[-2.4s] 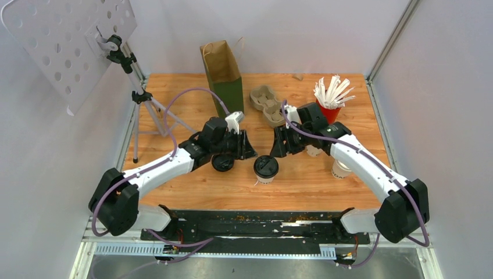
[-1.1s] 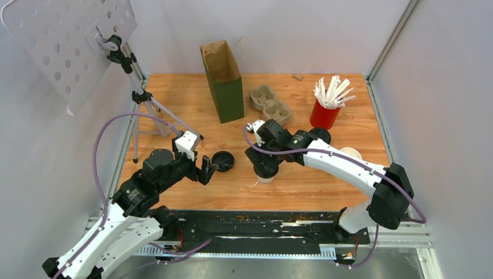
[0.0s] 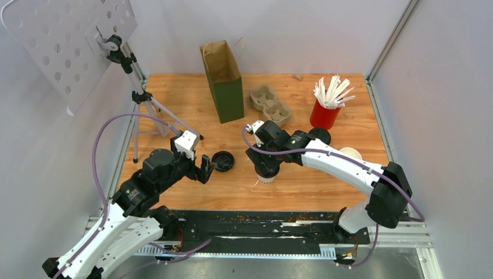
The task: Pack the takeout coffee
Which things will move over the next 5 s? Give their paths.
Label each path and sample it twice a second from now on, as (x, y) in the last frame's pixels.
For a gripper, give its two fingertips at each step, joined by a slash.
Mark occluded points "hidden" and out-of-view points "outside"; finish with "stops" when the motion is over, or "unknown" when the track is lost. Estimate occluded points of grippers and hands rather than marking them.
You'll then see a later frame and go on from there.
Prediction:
white coffee cup with black lid: (266, 170) (280, 154) (292, 139) stops
green paper bag: (224, 82) (224, 82) (224, 82) (224, 82) (224, 82) (224, 82) (224, 82) (224, 82) (228, 83) (232, 95) (242, 114)
robot's left gripper: (196, 152)/(216, 163) (196, 152)/(216, 163) (196, 152)/(216, 163) (196, 151)/(215, 163) (192, 145)/(213, 154) (201, 106)/(219, 108) (200, 73)/(209, 72) (205, 69)/(211, 69) (214, 70)/(214, 70) (219, 77)/(219, 77) (223, 79)/(223, 79)
robot's right gripper: (259, 169)/(275, 158) (273, 151)/(290, 142) (286, 136)/(303, 129) (285, 133)/(305, 124) (280, 123)/(302, 113) (287, 119)/(310, 113) (275, 127)/(293, 120) (270, 132)/(287, 127) (271, 133)/(289, 127) (275, 133)/(293, 127) (281, 123)/(300, 116)

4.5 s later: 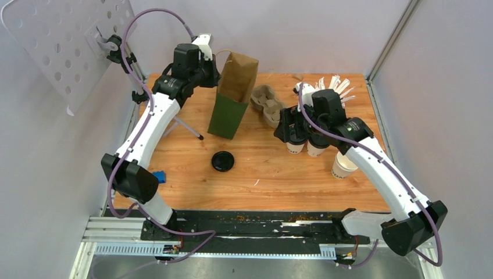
green paper bag: (233, 96) (243, 116) (253, 136) (264, 157) (257, 158) stops
robot's left gripper: (220, 76)/(220, 76) (223, 80)/(223, 80) (231, 114)/(231, 114) (245, 137)/(245, 137) (236, 140)/(243, 143) (218, 138)/(228, 142) (207, 147)/(219, 151) (213, 147)/(220, 149) (216, 151)/(216, 151) (213, 149)/(216, 150) (212, 141)/(220, 144)
robot's right gripper: (275, 133)/(293, 127) (282, 121)/(302, 115) (299, 111)/(320, 105) (294, 108)/(315, 104) (286, 101)/(308, 96) (281, 99)/(295, 95) (273, 104)/(285, 99) (267, 106)/(276, 100) (267, 106)/(276, 100) (266, 107)/(274, 101) (268, 107)/(273, 102)

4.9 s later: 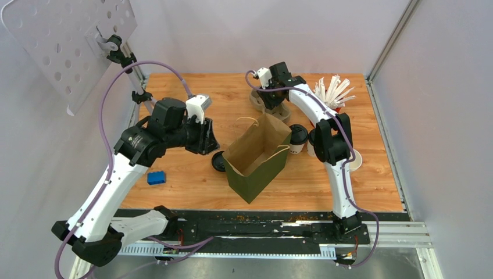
robot's left gripper: (211, 143)/(219, 146) (216, 137)/(226, 140) (215, 137)/(226, 141) (216, 140)/(228, 144) (223, 142)/(230, 145) (225, 147)/(225, 147) (222, 151)/(222, 151) stops

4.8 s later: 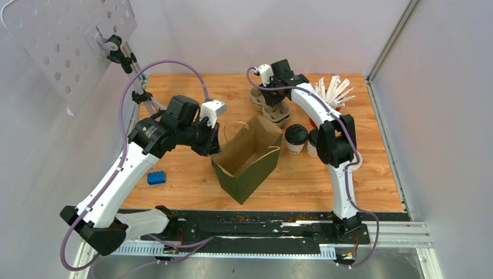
green paper bag: (247, 160) (247, 160) (247, 159) (246, 159) (252, 158) (257, 158) (266, 157) (272, 156) stops
brown pulp cup carrier: (270, 104) (270, 104) (270, 96) (273, 86) (280, 92) (288, 98) (290, 103) (286, 109) (280, 118) (275, 121) (271, 126)
robot's left gripper: (220, 151)/(220, 151) (220, 151)/(220, 151) (217, 145)/(222, 148) (211, 138)/(220, 142) (206, 149)/(218, 152) (229, 143)/(229, 143) (250, 134)/(251, 136) (237, 116)/(246, 123) (226, 135)/(235, 136) (232, 142)/(240, 142) (239, 144)/(239, 144)
robot's right gripper: (268, 103)/(272, 100) (268, 103)/(272, 100) (269, 97)/(273, 94) (271, 87)/(275, 84) (284, 78)/(290, 74) (295, 95)/(301, 90) (293, 108)/(297, 102) (291, 113)/(295, 106) (284, 126)/(287, 117) (278, 129)/(279, 121) (274, 132)/(275, 124)

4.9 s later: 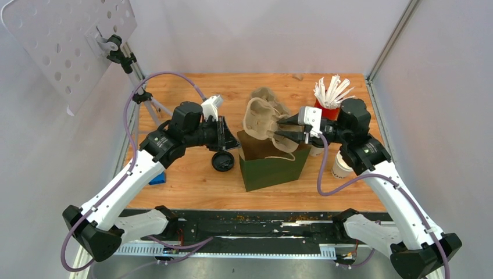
green paper bag: (272, 156) (272, 157) (271, 157) (273, 156) (274, 155) (275, 155) (276, 156) (274, 161) (270, 168) (275, 170) (276, 169)
brown pulp cup carrier: (271, 125) (272, 135) (271, 145) (273, 145) (274, 146) (275, 146) (276, 147) (273, 153) (269, 161) (273, 169) hidden
robot's left gripper: (238, 144)/(240, 144) (241, 139)/(241, 139) (242, 142)/(242, 142) (238, 143)/(238, 143) (238, 142)/(239, 142) (239, 137)/(244, 138) (243, 139)/(244, 140) (240, 142)/(240, 142) (237, 152)/(237, 152) (236, 151)/(236, 151) (230, 150)/(236, 152)
robot's right gripper: (274, 131)/(276, 123) (273, 145)/(274, 137) (274, 151)/(274, 143) (276, 151)/(276, 143) (276, 153)/(276, 146) (278, 152)/(278, 145) (278, 151)/(279, 144) (277, 158)/(278, 151) (274, 167)/(275, 160) (277, 173)/(278, 166) (277, 166)/(280, 151)

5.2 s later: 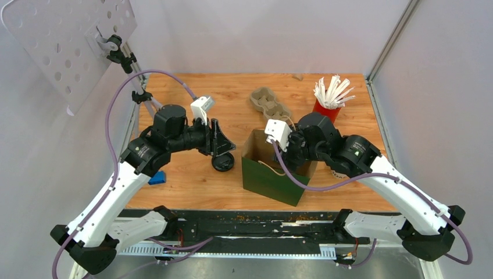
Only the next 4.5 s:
green paper bag: (277, 168) (277, 168) (277, 168) (276, 167) (271, 168) (263, 171) stops
brown pulp cup carrier: hidden hidden (274, 177) (274, 177) (270, 177) (263, 178) stops
robot's left gripper: (228, 143)/(235, 146) (230, 137)/(239, 141) (234, 133)/(243, 137) (246, 138)/(255, 140) (249, 135)/(249, 135) (238, 143)/(238, 143) (219, 131)/(240, 135) (208, 137)/(228, 141) (210, 142)/(229, 147) (206, 141)/(226, 146)
robot's right gripper: (276, 161)/(281, 145) (271, 150)/(284, 132) (285, 130)/(311, 117) (292, 130)/(320, 119) (293, 126)/(322, 118) (311, 116)/(339, 115) (314, 125)/(336, 126) (315, 132)/(336, 132) (312, 135)/(334, 133) (310, 136)/(331, 134)

